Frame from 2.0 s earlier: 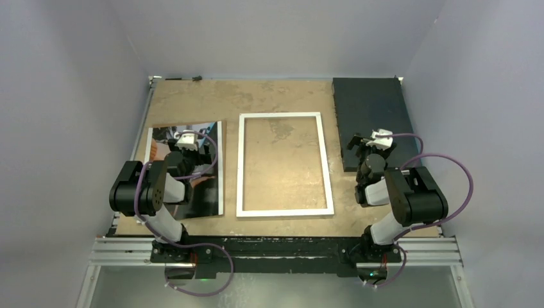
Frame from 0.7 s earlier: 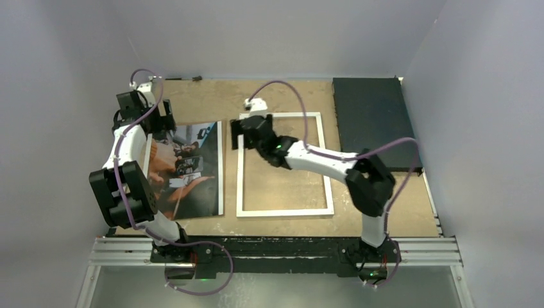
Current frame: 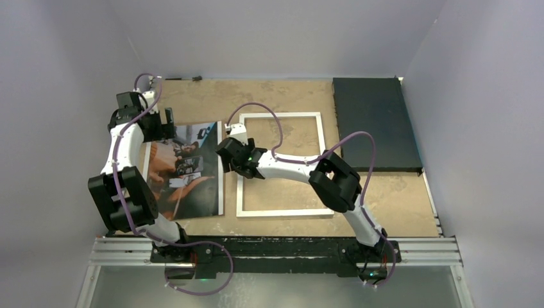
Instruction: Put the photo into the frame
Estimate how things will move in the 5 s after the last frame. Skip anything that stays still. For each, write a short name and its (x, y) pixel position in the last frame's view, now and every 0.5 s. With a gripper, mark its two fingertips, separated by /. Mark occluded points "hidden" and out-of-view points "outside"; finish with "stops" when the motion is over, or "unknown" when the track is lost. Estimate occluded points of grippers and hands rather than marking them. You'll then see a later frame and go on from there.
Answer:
wooden picture frame: (283, 163) (283, 163) (267, 144) (248, 128) (235, 122) (222, 116) (224, 123) (239, 138) (258, 144) (269, 149) (274, 154)
robot's left gripper: (152, 139)/(176, 135) (154, 141)/(178, 137) (158, 142)/(181, 138) (170, 136)/(191, 132) (209, 134)/(225, 131) (221, 140)/(235, 137) (225, 146)/(228, 145) (214, 146)/(218, 146) (211, 145)/(221, 144) (206, 144)/(216, 144) (185, 154)/(195, 157)
robot's right gripper: (229, 162)/(247, 158) (238, 165)/(244, 164) (230, 155)/(233, 155) (227, 102)/(230, 103) (217, 109)/(219, 111) (215, 95)/(215, 98) (220, 103)/(221, 105) (250, 109)/(254, 114) (285, 122)/(288, 124) (292, 124)/(295, 126) (292, 126)/(295, 128)

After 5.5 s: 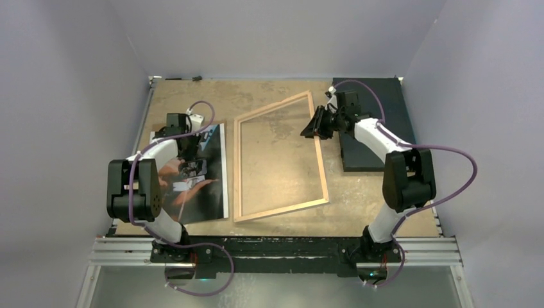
printed photo: (188, 172) (188, 172) (188, 172) (188, 173) (188, 173) (189, 173) (189, 174) (188, 175) (184, 176) (178, 177) (176, 175)
robot's left gripper: (183, 151)/(192, 154) (177, 141)/(186, 143) (162, 147)/(177, 150) (124, 154)/(142, 155) (128, 168)/(137, 168) (136, 163)/(145, 164) (140, 162)/(148, 163) (143, 162)/(149, 163) stops
robot's right gripper: (302, 134)/(305, 136) (314, 143)/(320, 145) (311, 141)/(329, 144) (205, 143)/(228, 136) (207, 164)/(228, 159) (213, 164)/(234, 160) (206, 162)/(227, 161) (207, 160)/(226, 163) (206, 160)/(224, 164) (202, 158)/(217, 164) (194, 162)/(205, 168)

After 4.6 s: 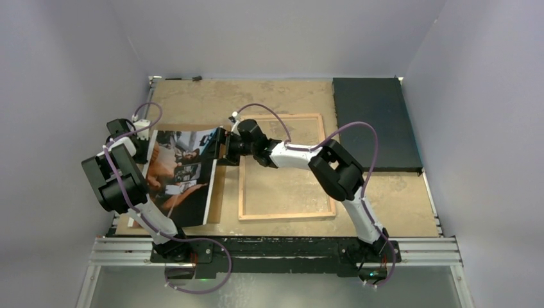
printed photo: (178, 177) (176, 175) (175, 174) (176, 173) (184, 174) (192, 171) (190, 172) stops
brown backing board: (184, 173) (185, 173) (187, 174) (188, 174) (192, 175) (201, 175) stops
robot's left gripper: (143, 162)/(147, 162) (146, 161)/(150, 162) (151, 162)/(153, 162) (154, 162)/(155, 162) (157, 162)/(157, 162) (162, 164)/(163, 164) stops
robot's right gripper: (200, 158)/(215, 163) (194, 163)/(204, 168) (200, 156)/(206, 161) (199, 155)/(204, 159) (201, 155)/(208, 159) (214, 150)/(214, 150) (212, 148)/(214, 150) (211, 148)/(214, 149) (213, 146)/(214, 148) (210, 145)/(214, 150) (205, 156)/(209, 160)

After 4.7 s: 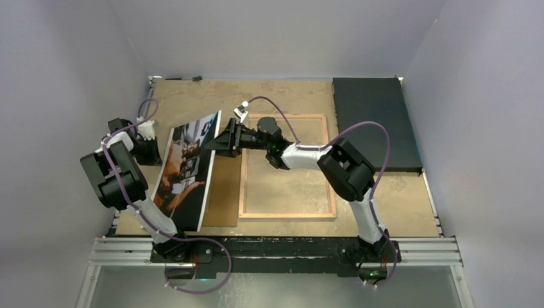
wooden picture frame: (286, 165) (290, 165) (293, 165) (296, 165) stops
printed photo: (184, 173) (189, 175) (187, 169) (185, 163) (184, 160) (185, 164) (189, 169) (193, 175) (192, 179) stops
brown backing board: (201, 175) (206, 173) (209, 171) (212, 169) stops
clear plastic sheet: hidden hidden hidden hidden (187, 156) (189, 159) (194, 163) (201, 167) (206, 169) (208, 169) (227, 157)
robot's left gripper: (162, 165)/(163, 165) (168, 162)/(169, 161) (170, 161)/(170, 161) (175, 159)/(175, 159) (176, 159)/(176, 159) (177, 158)/(177, 158) (176, 159)/(177, 159) (175, 159)/(175, 159) (169, 158)/(172, 157) stops
robot's right gripper: (205, 148)/(210, 152) (206, 158)/(211, 163) (205, 155)/(211, 160) (198, 143)/(205, 148) (187, 133)/(193, 137) (179, 137)/(188, 141) (202, 140)/(210, 145) (217, 147)/(222, 151) (225, 152)/(229, 157) (227, 150)/(229, 154) (239, 134)/(239, 134)

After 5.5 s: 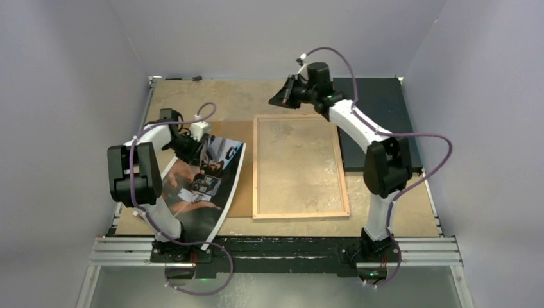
wooden picture frame: (298, 165) (298, 165) (298, 165) (298, 165) (298, 165) (299, 164) (298, 166) (282, 167) (277, 168) stops
printed photo: (195, 186) (197, 187) (199, 187) (199, 187) (198, 186) (199, 176) (180, 162) stops
brown backing board: (213, 168) (213, 168) (213, 168) (213, 168) (213, 168) (213, 157) (199, 145) stops
clear plastic sheet: (260, 134) (276, 142) (292, 150) (297, 154) (298, 158) (298, 162) (297, 163) (280, 164) (275, 159) (262, 139) (275, 165)
robot's left gripper: (195, 162)/(199, 164) (224, 165)/(227, 169) (215, 144)/(218, 146) (227, 143)/(235, 151) (236, 175)/(241, 188) (238, 165)/(243, 178) (217, 155)/(223, 166) (228, 148)/(237, 159) (206, 137)/(218, 144) (183, 140)/(196, 143) (189, 142)/(201, 145)
robot's right gripper: (271, 101)/(271, 101) (305, 94)/(305, 94) (310, 117)/(310, 117) (313, 121)/(313, 121) (315, 125)/(315, 125) (316, 134)/(316, 134) (313, 142)/(313, 142) (295, 142)/(295, 142) (290, 132)/(290, 132) (284, 139)/(284, 139) (289, 153)/(289, 153)

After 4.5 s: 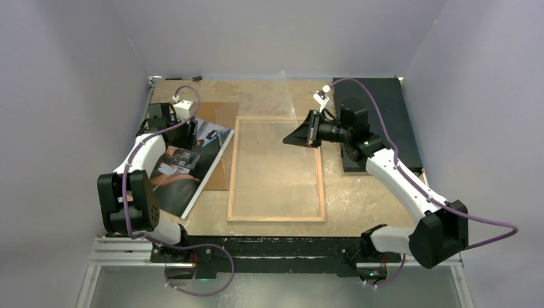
clear plastic sheet: (261, 138) (275, 165) stops
robot's left gripper: (183, 140)/(196, 143) (190, 143)/(201, 145) (212, 154)/(221, 159) (219, 163)/(225, 166) (222, 163)/(227, 166) (225, 163)/(229, 165) (227, 164)/(229, 165) stops
robot's right gripper: (284, 139)/(284, 139) (290, 153)/(290, 153) (295, 147)/(295, 147) (299, 150)/(299, 150) (301, 154)/(301, 154) (303, 156)/(303, 156) (302, 157)/(302, 157) (300, 154)/(300, 154) (298, 150)/(298, 150) (296, 147)/(296, 147) (301, 153)/(301, 153)

